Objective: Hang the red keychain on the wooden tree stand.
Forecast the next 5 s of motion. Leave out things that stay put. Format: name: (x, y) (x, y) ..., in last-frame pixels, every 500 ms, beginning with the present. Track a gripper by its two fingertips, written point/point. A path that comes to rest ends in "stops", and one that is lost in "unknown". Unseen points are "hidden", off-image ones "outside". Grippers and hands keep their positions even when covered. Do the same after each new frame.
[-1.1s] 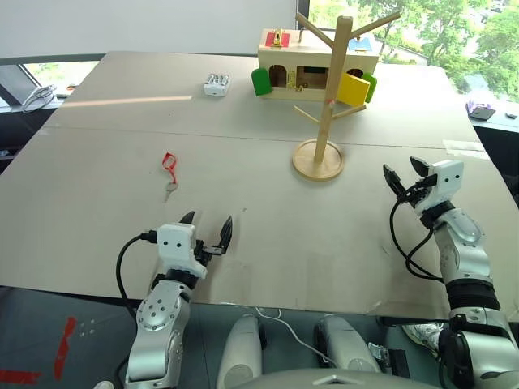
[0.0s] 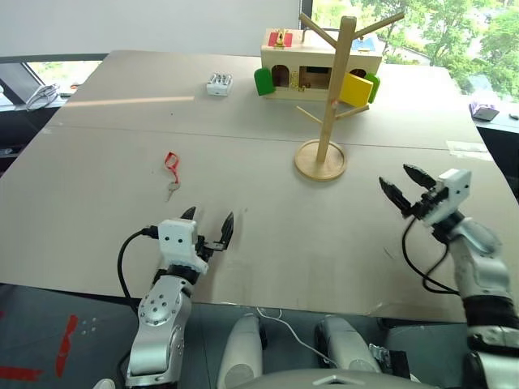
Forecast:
red keychain with key: (170, 176) (170, 176) (172, 175) (177, 173) (175, 173) (170, 173) (216, 143) (295, 119) (331, 114) (336, 115) (332, 121)
left gripper: (195, 207)/(232, 212) (174, 181)/(213, 180) (139, 174)/(177, 168) (153, 171)/(189, 164) (159, 167)/(188, 162) (168, 168)/(172, 167) (212, 143)/(217, 144) (289, 118)/(294, 120) (325, 112)/(330, 115) (331, 114)/(336, 117) (326, 119)/(331, 123)
right gripper: (379, 177)/(403, 165) (380, 227)/(387, 191) (376, 225)/(385, 189) (374, 220)/(384, 185) (373, 217)/(385, 181) (373, 214)/(385, 180) (419, 177)/(433, 144) (464, 145)/(480, 116) (472, 143)/(489, 115) (469, 146)/(486, 118) (467, 147)/(484, 118)

